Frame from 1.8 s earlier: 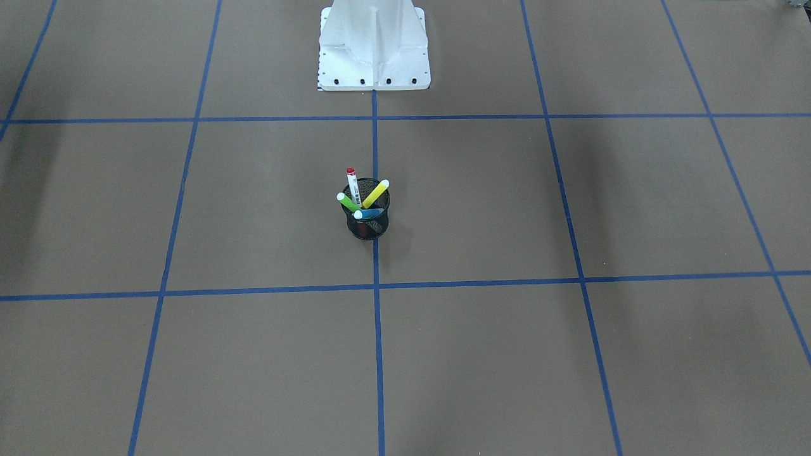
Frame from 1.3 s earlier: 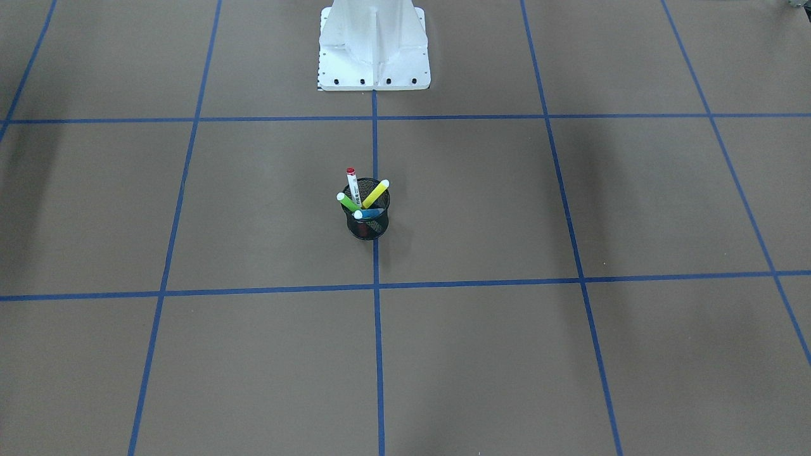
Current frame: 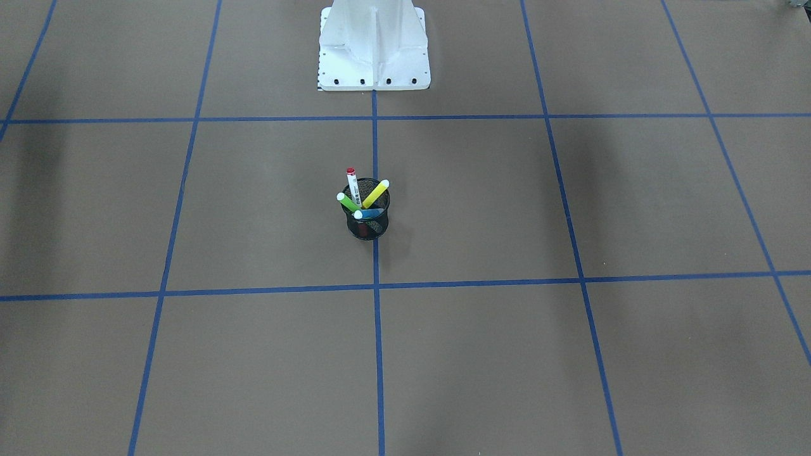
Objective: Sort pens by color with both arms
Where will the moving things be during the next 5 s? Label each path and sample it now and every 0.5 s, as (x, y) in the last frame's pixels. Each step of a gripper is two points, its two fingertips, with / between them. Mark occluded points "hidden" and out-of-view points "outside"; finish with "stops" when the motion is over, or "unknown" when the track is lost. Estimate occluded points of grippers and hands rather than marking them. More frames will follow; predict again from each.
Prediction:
robot's left gripper: outside outside outside/(800, 217) outside/(797, 217) outside/(797, 217) outside/(789, 215) stops
robot's right gripper: outside outside (71, 215)/(16, 217) (219, 233)/(158, 233) (335, 219)/(277, 219) (373, 217)/(320, 218) (372, 217)/(328, 218) (367, 219)/(332, 221) (369, 218)/(338, 220) (372, 214)/(348, 216) (370, 215)/(351, 216)

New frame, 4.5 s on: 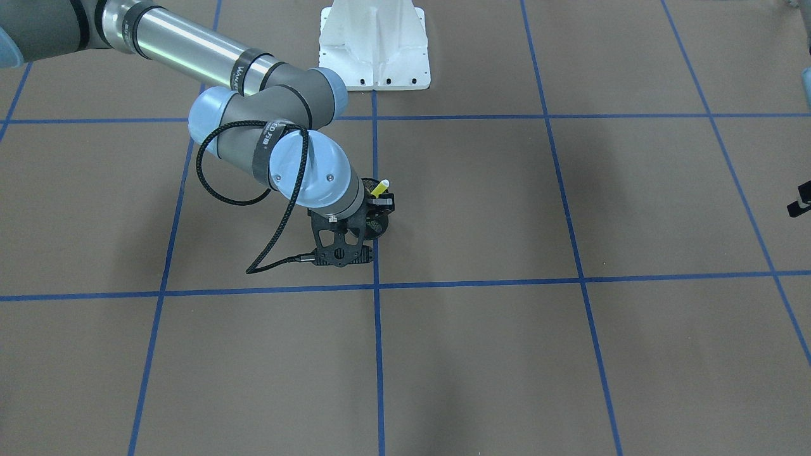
blue pen: hidden hidden hidden hidden hidden (367, 220) (325, 259) (303, 350) (297, 393) (302, 394) (311, 388)
robot's left gripper: outside/(788, 213) outside/(788, 213) outside/(788, 213) outside/(788, 213) outside/(788, 213) outside/(788, 213) outside/(788, 214) outside/(789, 217) outside/(790, 222) outside/(792, 228) outside/(792, 229)
robot's right gripper: (372, 214)/(349, 216) (370, 215)/(351, 216) (368, 217)/(350, 219) (366, 218)/(353, 219) (373, 214)/(363, 216) (364, 187)/(352, 190) (317, 232)/(303, 235) (292, 344)/(277, 344) (303, 366)/(290, 364) (292, 374)/(280, 373) (294, 371)/(282, 370)

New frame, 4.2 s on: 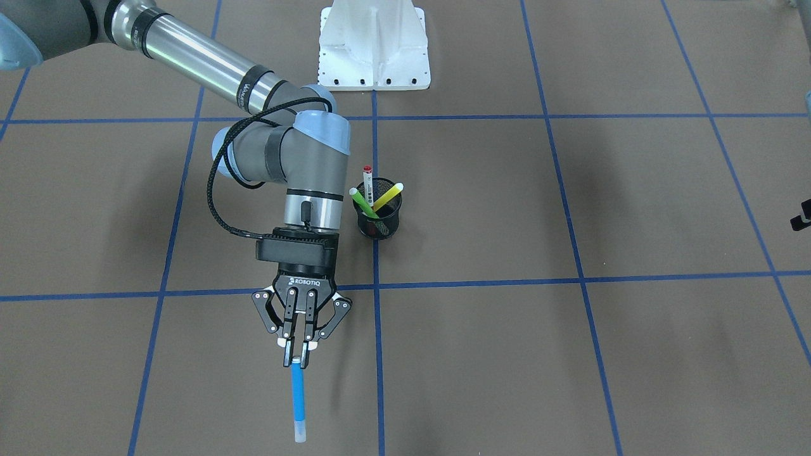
blue pen: (298, 398) (306, 391) (315, 385) (323, 378) stops
robot's left gripper: outside/(791, 226) outside/(792, 228) outside/(792, 229) outside/(792, 232) outside/(779, 247) (694, 236)/(643, 227) (529, 205)/(478, 204) (412, 169)/(361, 175) (384, 162)/(341, 167) (381, 167)/(348, 171) (376, 170)/(356, 172)
robot's right gripper: (301, 369)/(289, 368) (289, 374)/(277, 373) (303, 366)/(291, 365) (349, 350)/(303, 351) (321, 359)/(260, 364) (217, 367)/(155, 368) (197, 363)/(137, 362) (207, 348)/(150, 347) (211, 344)/(155, 344) stops

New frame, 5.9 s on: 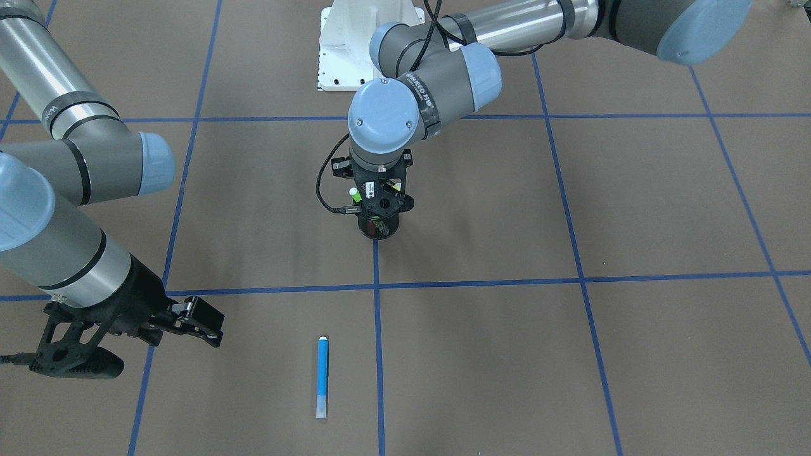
red and white marker: (370, 201) (374, 182) (379, 162) (383, 146) (378, 216) (372, 296) (369, 362) (364, 389) (359, 377) (361, 371) (359, 370)
robot's left gripper: (374, 173)/(360, 174) (369, 170)/(360, 171) (376, 135)/(366, 136) (387, 98)/(377, 99) (397, 141)/(386, 141) (376, 252)/(365, 252) (366, 329)/(355, 330) (366, 354)/(355, 355) (359, 337)/(349, 337) stops

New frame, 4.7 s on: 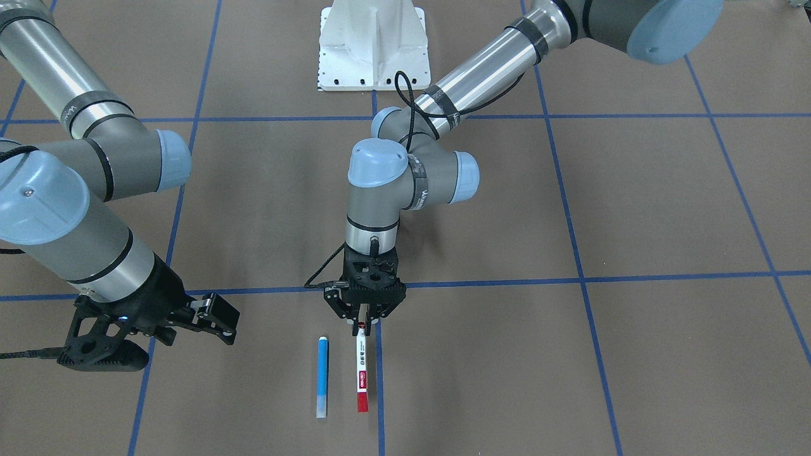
robot's left gripper: (362, 333)/(352, 333) (361, 336)/(350, 337) (371, 334)/(326, 338) (418, 352)/(362, 356) (500, 342)/(447, 344) (565, 328)/(514, 325) (587, 323)/(536, 319) (598, 320)/(548, 317) stops
robot's right gripper: (232, 339)/(176, 341) (233, 339)/(177, 341) (234, 339)/(178, 341) (261, 318)/(206, 323) (320, 239)/(266, 247) (367, 175)/(316, 192) (387, 156)/(342, 177) (376, 174)/(337, 196) (365, 180)/(342, 194) (364, 178)/(348, 188) (364, 179)/(349, 188)

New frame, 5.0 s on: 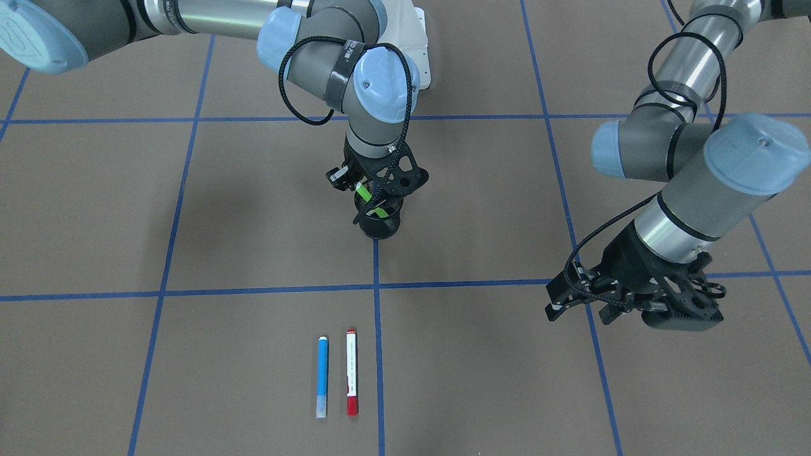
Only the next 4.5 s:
green pen: (374, 204) (374, 204) (374, 205) (375, 209) (371, 226) (368, 243) (365, 261) (371, 300) (377, 339) (382, 379)
robot's left gripper: (598, 320)/(548, 316) (598, 320)/(548, 316) (598, 320)/(548, 316) (598, 320)/(548, 316) (596, 320)/(546, 316) (593, 319)/(544, 315) (590, 318)/(540, 313) (588, 317)/(539, 312) (584, 316)/(535, 311) (580, 315)/(532, 310)
robot's right gripper: (364, 178)/(349, 188) (361, 182)/(347, 190) (359, 182)/(352, 187) (357, 181)/(349, 186) (342, 151)/(333, 156) (335, 144)/(325, 148) (354, 224)/(343, 226) (373, 308)/(362, 308) (376, 344)/(366, 343) (386, 346)/(376, 345)

